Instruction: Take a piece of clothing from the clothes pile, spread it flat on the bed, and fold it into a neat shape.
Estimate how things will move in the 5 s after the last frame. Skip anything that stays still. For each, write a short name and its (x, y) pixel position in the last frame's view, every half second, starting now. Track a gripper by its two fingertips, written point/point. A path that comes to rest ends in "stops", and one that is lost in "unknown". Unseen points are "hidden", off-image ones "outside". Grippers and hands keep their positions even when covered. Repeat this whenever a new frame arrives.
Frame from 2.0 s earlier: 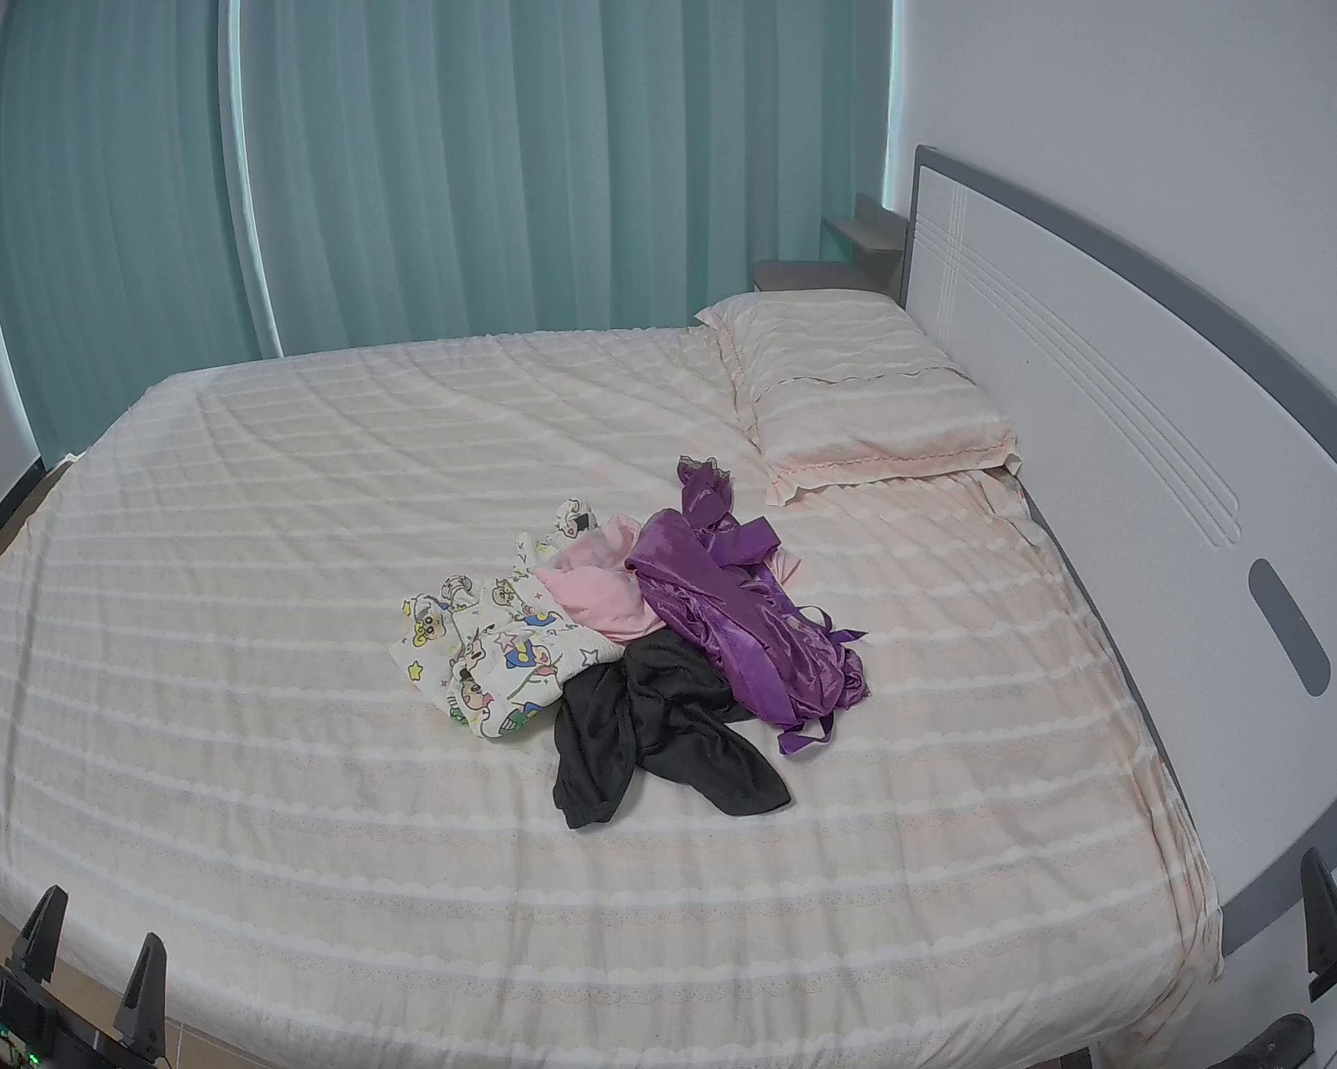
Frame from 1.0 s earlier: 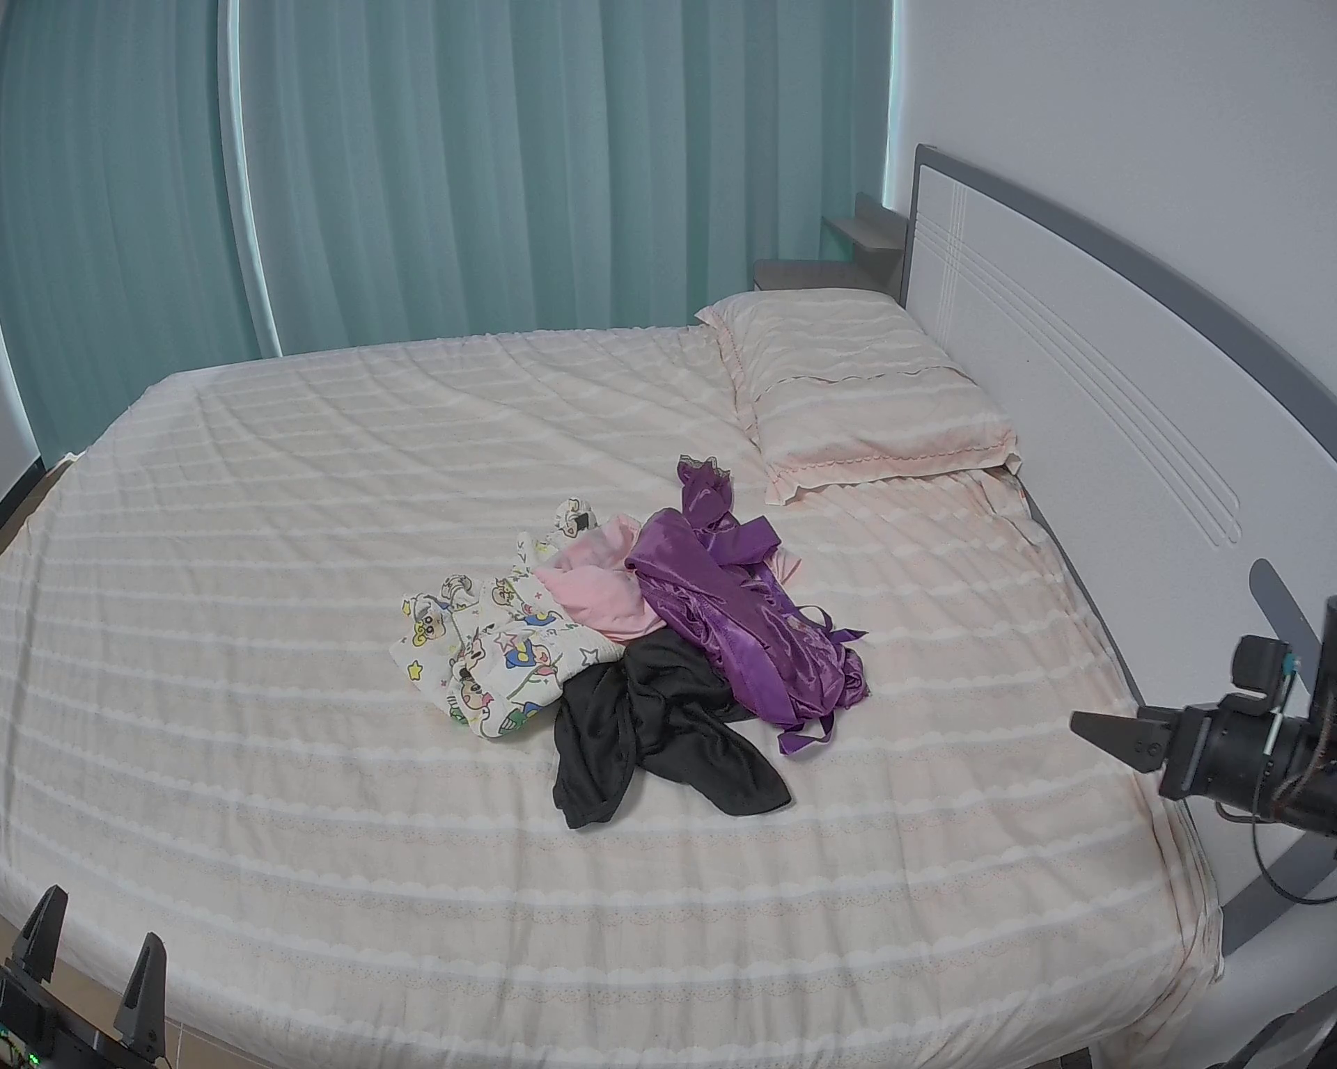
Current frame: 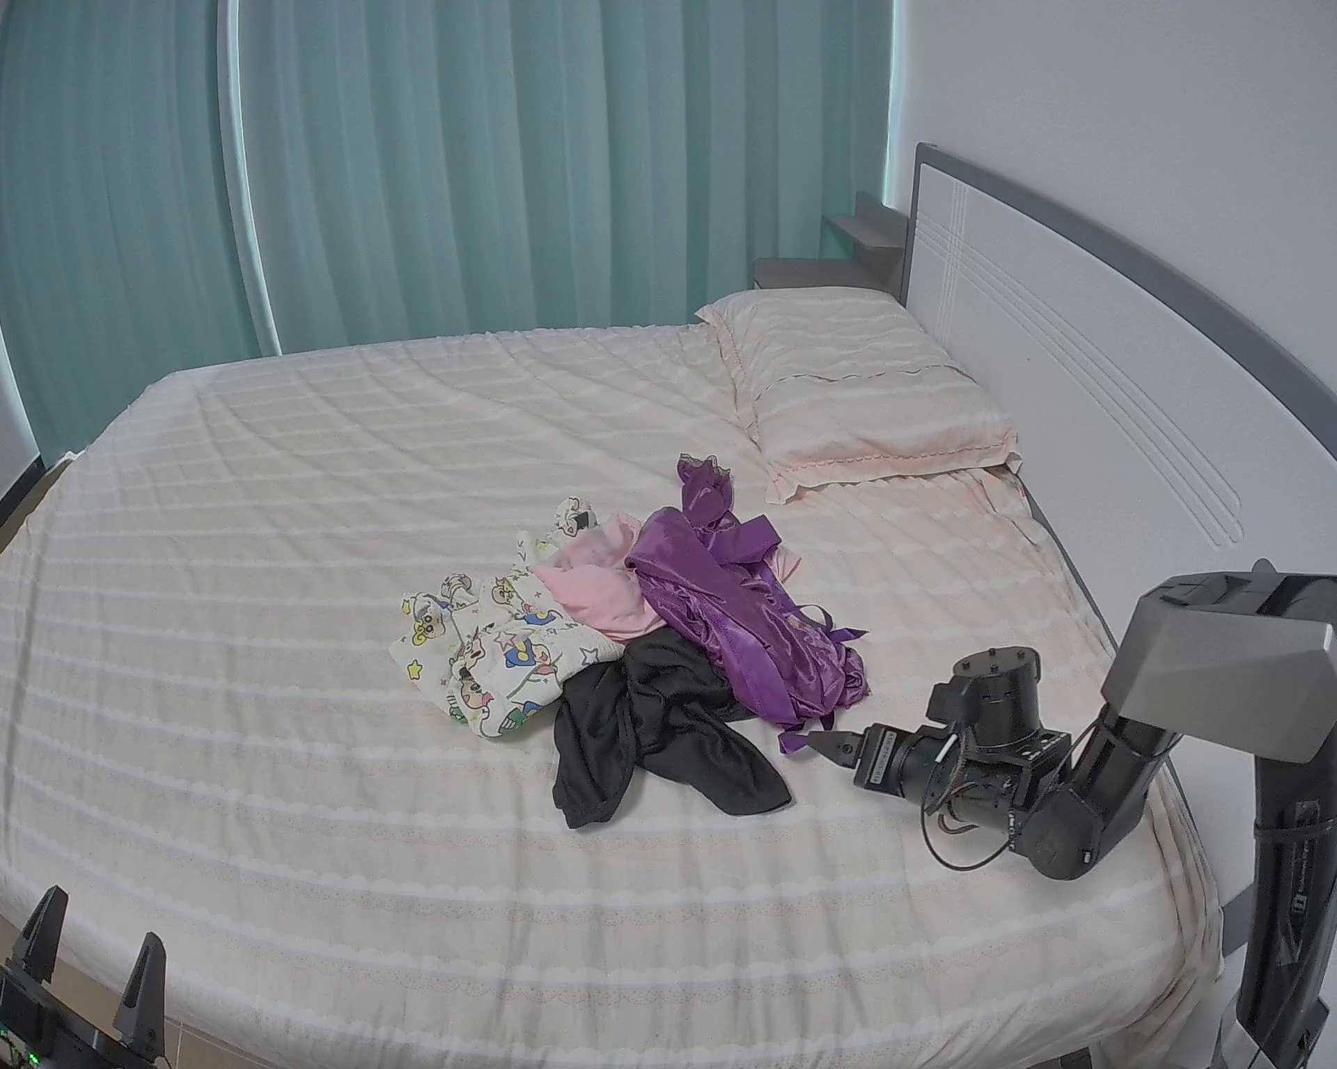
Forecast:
black T-shirt: (656, 722) (656, 722) (656, 722) (661, 722) (694, 727) (710, 730) (719, 732) (729, 735) (731, 735) (731, 737) (714, 712)
robot's left gripper: (62, 891)/(152, 935) (62, 891)/(152, 935) (62, 891)/(152, 936) (61, 890)/(152, 936) outside/(63, 878) (148, 830)/(230, 894) (302, 826)/(397, 853) (461, 839)/(563, 835) (543, 820)/(638, 800) (583, 806)/(594, 803) (549, 721)/(555, 718)
robot's right gripper: (814, 735)/(890, 756) (727, 742)/(807, 758) (709, 768)/(767, 777) (758, 761)/(763, 763) (850, 797)/(854, 799) (910, 802)/(913, 805) (927, 809)/(930, 812) (932, 807)/(935, 810) (931, 804)/(934, 807) (932, 804)/(935, 807) (899, 749)/(902, 752)

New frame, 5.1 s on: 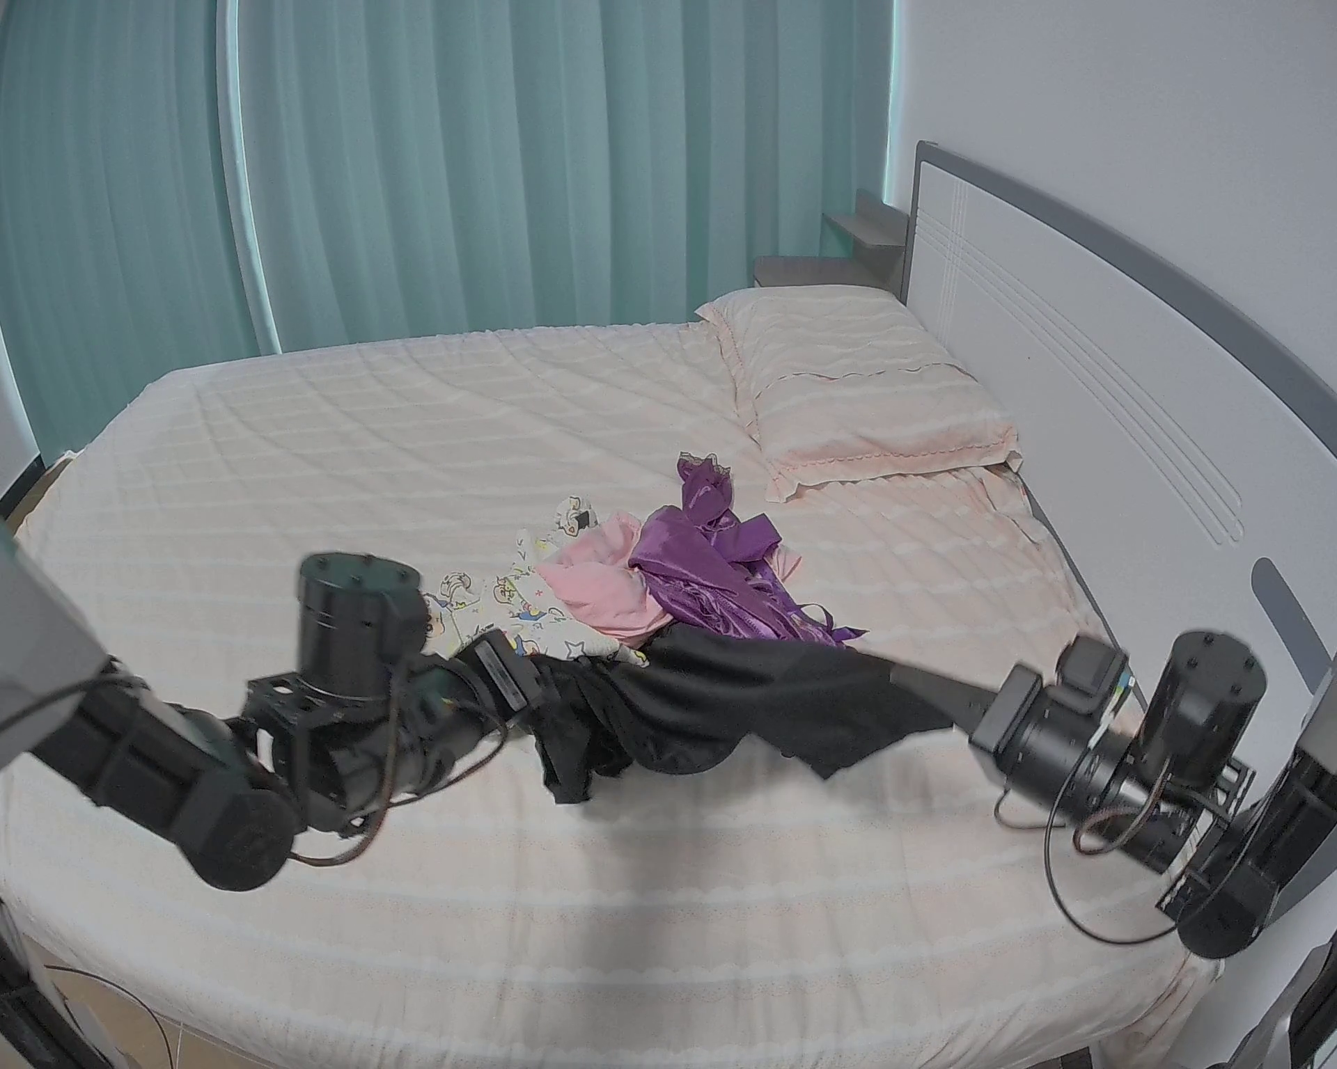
black T-shirt: (710, 706) (652, 681) (656, 768) (668, 747) (674, 736) (681, 727) (693, 732) (707, 739) (713, 756) (712, 770) (707, 786)
robot's left gripper: (524, 678)/(530, 673) (352, 562)/(356, 556) (374, 685)/(377, 680) (380, 713)/(384, 707) (385, 711)/(389, 706) (395, 718)/(398, 711) (395, 715)/(398, 708) (394, 713)/(398, 707) (394, 714)/(397, 708) (393, 715)/(397, 709) (384, 703)/(387, 697)
robot's right gripper: (901, 669)/(904, 673) (981, 499)/(982, 503) (950, 676)/(951, 680) (959, 677)/(960, 680) (964, 668)/(965, 671) stops

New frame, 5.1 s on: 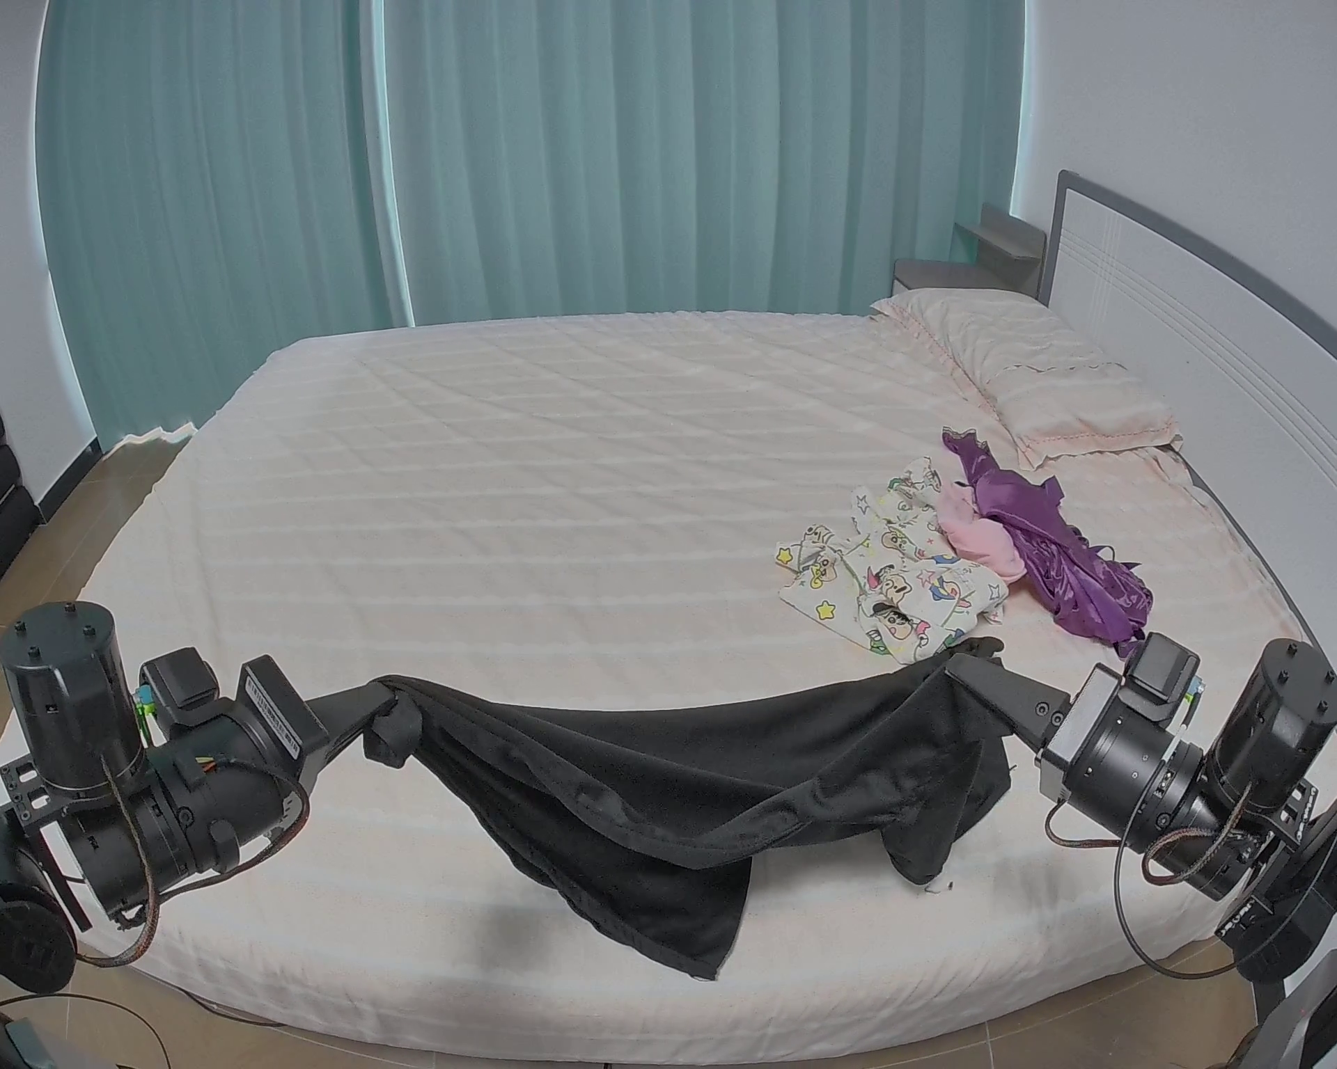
black T-shirt: (706, 789) (702, 802) (705, 806) (708, 809) (712, 774) (726, 727) (763, 643) (791, 561) (747, 609) (744, 647) (748, 706)
robot's left gripper: (381, 701)/(384, 694) (377, 698)/(381, 692) (382, 710)/(385, 704) (386, 719)/(390, 713) (394, 722)/(397, 716) (356, 674)/(359, 667) (297, 558)/(300, 549) (309, 522)/(312, 513) (400, 549)/(404, 542) (417, 526)/(422, 519) (447, 541)/(451, 534)
robot's right gripper: (958, 661)/(959, 665) (962, 656)/(963, 660) (978, 653)/(979, 656) (985, 650)/(986, 653) (1004, 634)/(1004, 637) (1111, 537)/(1110, 540) (1236, 193)/(1234, 201) (1168, 119)/(1169, 126) (1116, 276)/(1118, 282) (1090, 294)/(1092, 299) (1048, 330)/(1050, 335)

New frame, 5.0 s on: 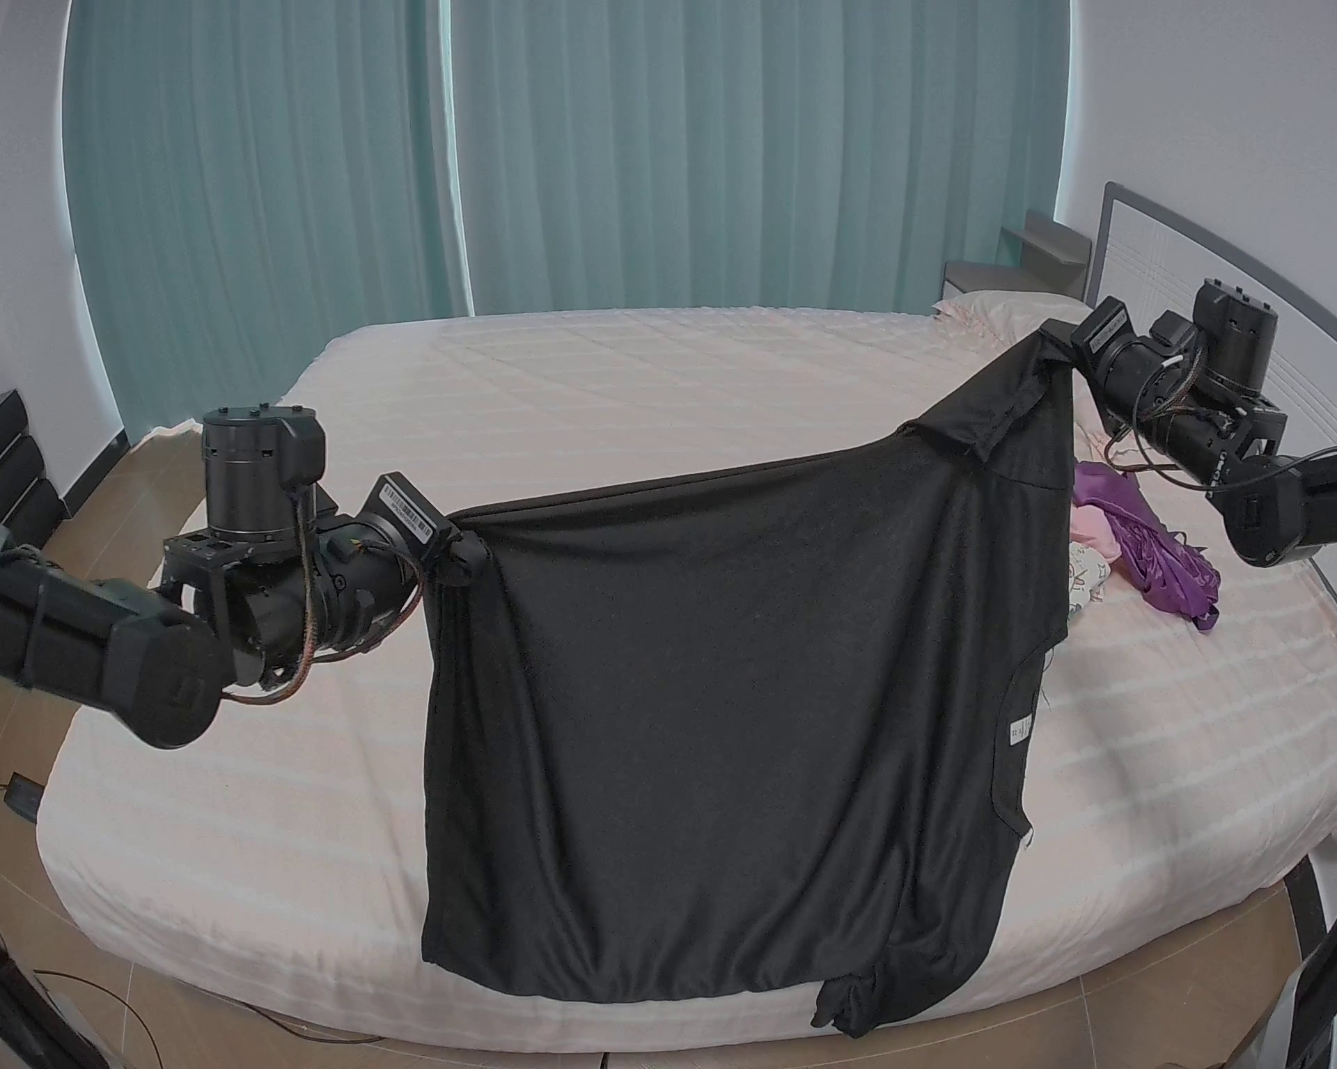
black T-shirt: (748, 706) (748, 777) (741, 832) (739, 841) (739, 837) (739, 802) (739, 784) (739, 783) (736, 785) stops
robot's left gripper: (447, 541)/(451, 534) (475, 590)/(489, 572) (433, 643)/(490, 569) (405, 722)/(465, 648) (402, 790)/(462, 715) (427, 891)/(493, 825) (425, 907)/(497, 852) (408, 908)/(487, 864) (432, 912)/(443, 907) (399, 971)/(405, 970) (377, 968)/(460, 951)
robot's right gripper: (1048, 330)/(1050, 335) (976, 409)/(981, 418) (928, 511)/(981, 570) (932, 573)/(985, 637) (961, 688)/(1017, 744) (995, 758)/(1041, 811) (994, 775)/(1038, 825) stops

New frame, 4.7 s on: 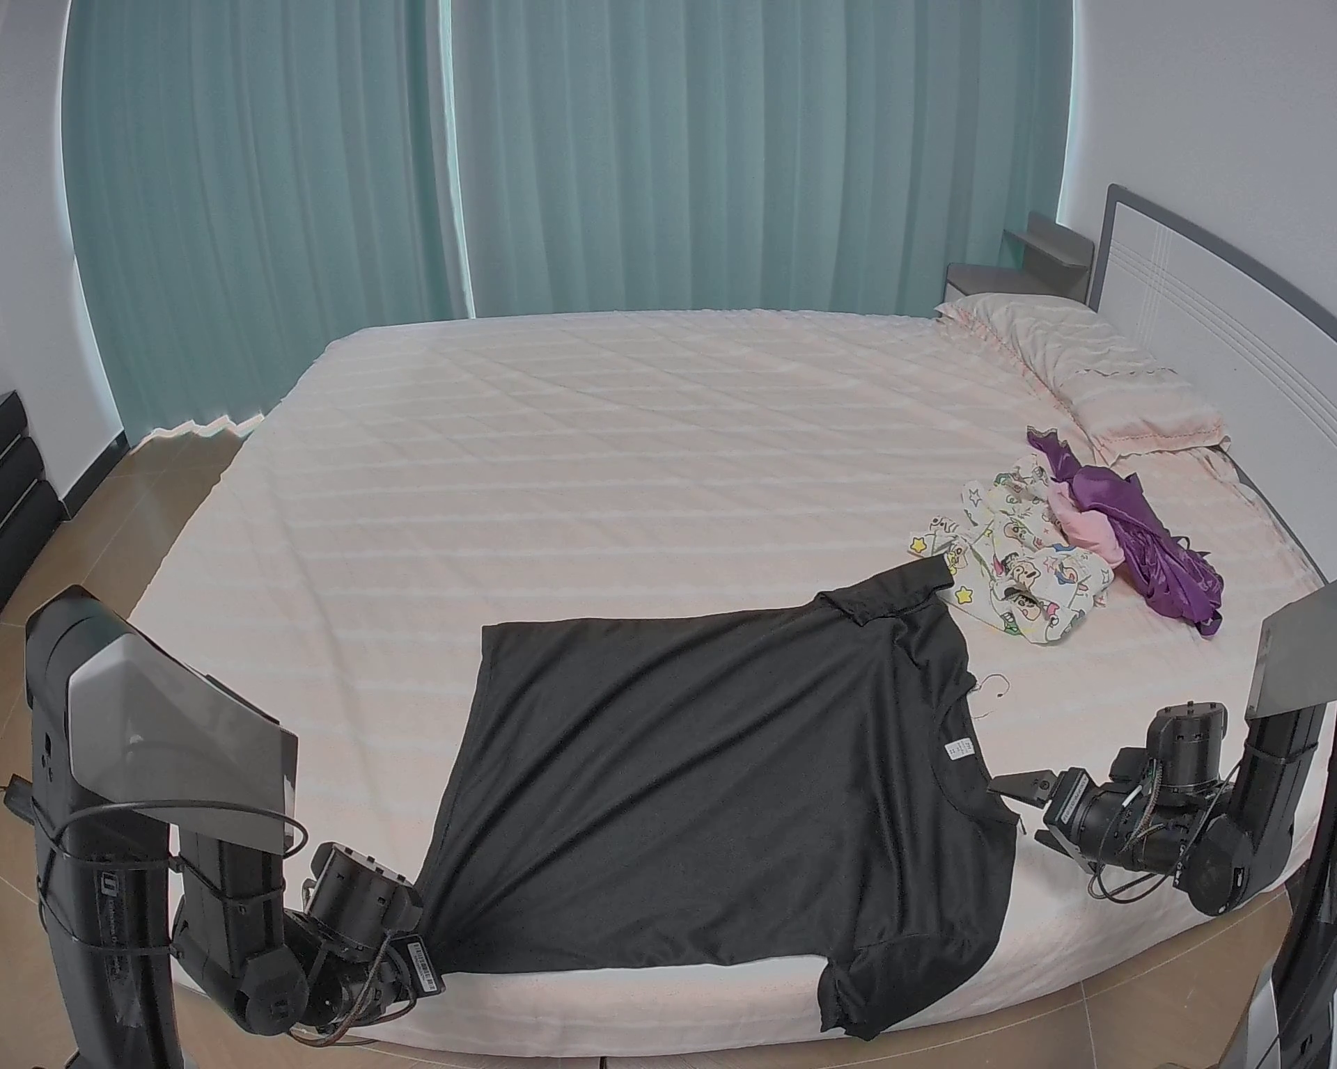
black T-shirt: (727, 791) (727, 791) (727, 791) (706, 794) (685, 798) (673, 800) (679, 799) (691, 795) (696, 795) (696, 795) (689, 743)
robot's left gripper: (400, 968)/(407, 967) (376, 946)/(468, 923) (410, 920)/(494, 879) (432, 931)/(516, 889) (453, 931)/(527, 877) (459, 931)/(528, 871) (458, 931)/(527, 870) (451, 931)/(521, 871) (452, 932)/(521, 872) (443, 930)/(512, 870) (394, 927)/(468, 876)
robot's right gripper: (994, 783)/(1038, 832) (994, 784)/(1038, 833) (994, 782)/(1038, 831) (987, 757)/(1032, 802) (902, 733)/(956, 769) (881, 753)/(937, 778) (927, 767)/(931, 769) (986, 738)/(989, 740) (989, 711)/(1009, 723) (979, 726)/(1034, 762) (993, 773)/(1042, 823)

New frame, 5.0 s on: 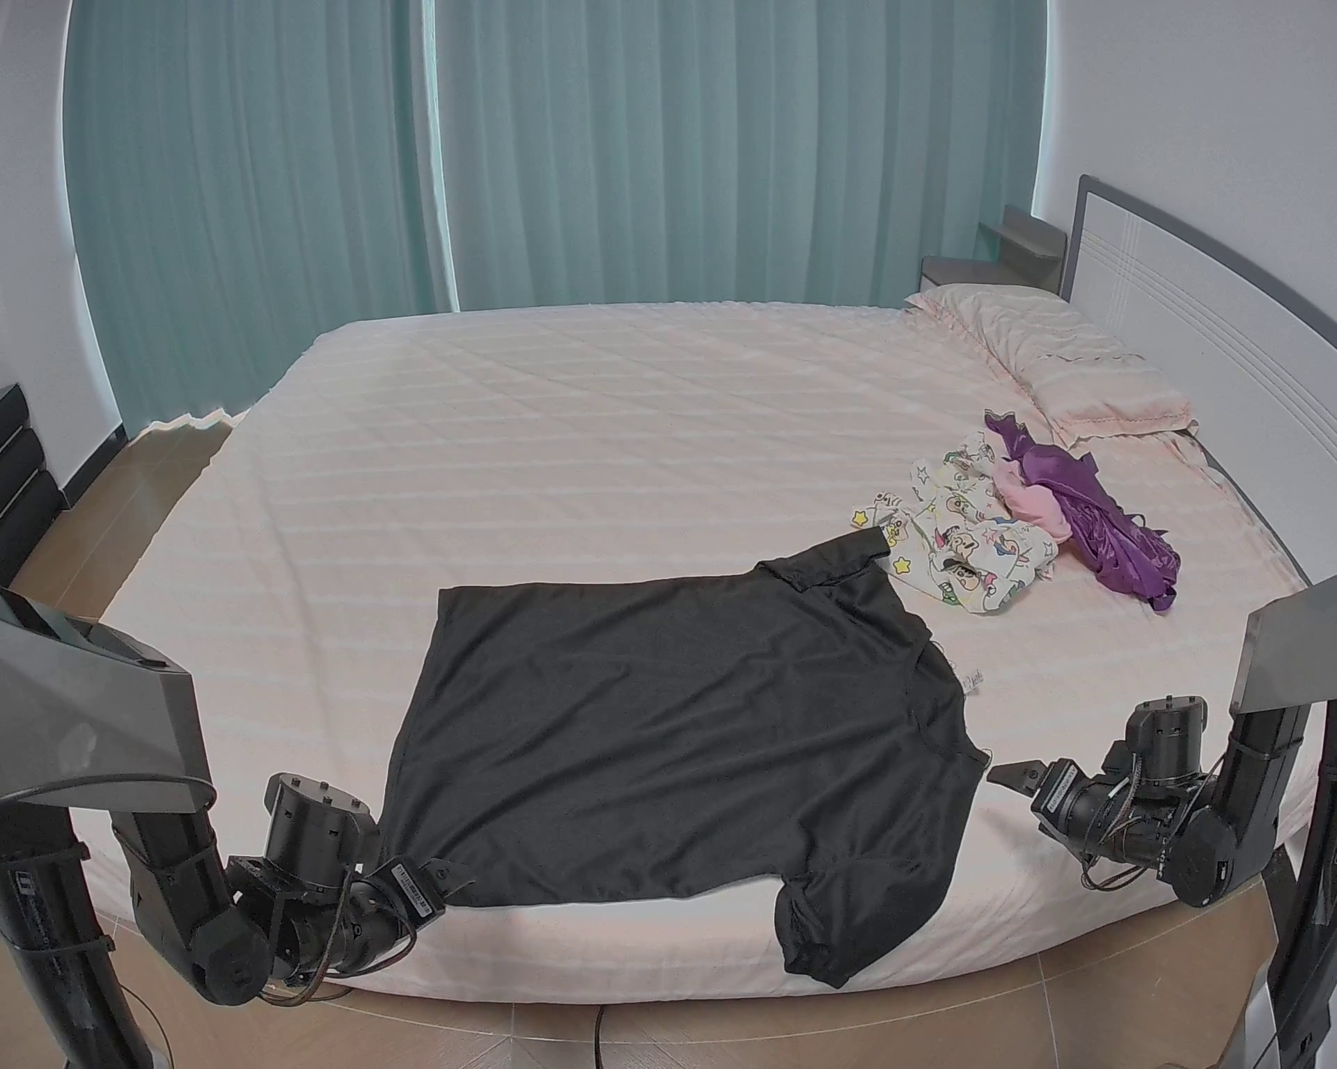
black T-shirt: (689, 743) (689, 727) (689, 727) (687, 724) (685, 722) stops
robot's left gripper: (394, 927)/(468, 876) (365, 907)/(437, 858) (382, 861)/(393, 854) (367, 853)/(371, 849) (370, 857)/(374, 854) (371, 860)/(374, 857) (371, 861)/(375, 858) (340, 887)/(404, 834) (344, 860)/(393, 793) stops
robot's right gripper: (993, 773)/(1042, 823) (974, 794)/(1025, 839) (945, 810)/(1001, 850) (904, 797)/(960, 828) (954, 737)/(958, 738) (933, 695)/(954, 702) (955, 680)/(1006, 724) (845, 778)/(910, 811) (791, 795)/(862, 822) (777, 811)/(853, 830) (742, 876)/(830, 883)

